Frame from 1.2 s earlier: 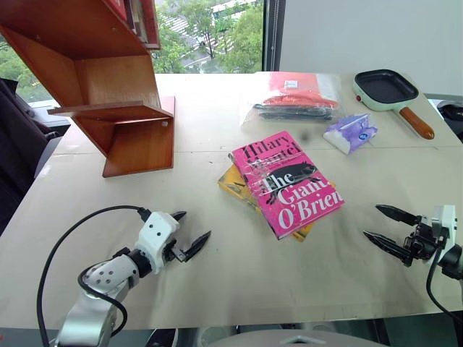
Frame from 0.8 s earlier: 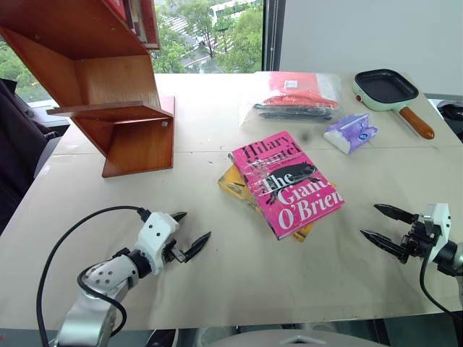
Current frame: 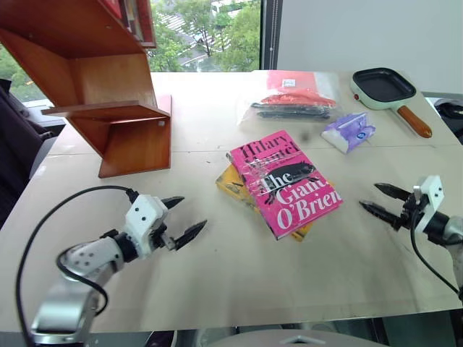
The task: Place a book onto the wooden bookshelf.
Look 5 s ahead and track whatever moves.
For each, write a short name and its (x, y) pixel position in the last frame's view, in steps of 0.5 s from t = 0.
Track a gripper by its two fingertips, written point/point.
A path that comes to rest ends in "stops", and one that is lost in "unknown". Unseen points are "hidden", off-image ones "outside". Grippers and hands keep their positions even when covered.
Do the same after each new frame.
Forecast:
pink book: (284, 181) (284, 181) (270, 184) (252, 187) (247, 188) (247, 188) (252, 188) (239, 171) (241, 118) (205, 71) (137, 66)
left gripper: (184, 197)/(208, 220) (182, 193)/(199, 224) (181, 195)/(198, 226) (178, 202)/(195, 233) (172, 205)/(190, 232) (177, 200)/(196, 209) (212, 196)/(222, 195) (219, 185)/(224, 180) (213, 144)/(223, 143) (170, 91)/(177, 88) (114, 73)/(115, 61)
right gripper: (374, 184)/(359, 202) (339, 170)/(337, 174) (305, 177)/(304, 181) (286, 180)/(286, 184) (283, 177)/(282, 180) (307, 181)/(304, 192) (338, 198)/(328, 228) (353, 196)/(341, 236) (345, 160)/(336, 196) (330, 128)/(326, 160) (326, 117)/(324, 147)

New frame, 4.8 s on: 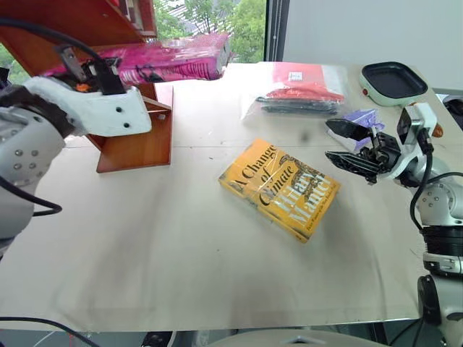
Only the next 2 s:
pink book: (137, 64) (133, 70) (110, 82) (100, 85) (100, 85)
left gripper: (109, 71)/(109, 59) (114, 77)/(115, 65) (90, 88)/(89, 74) (59, 97)/(50, 67) (35, 114)/(11, 78)
right gripper: (326, 122)/(325, 153) (326, 114)/(322, 143) (327, 116)/(318, 143) (331, 119)/(320, 148) (325, 120)/(317, 148)

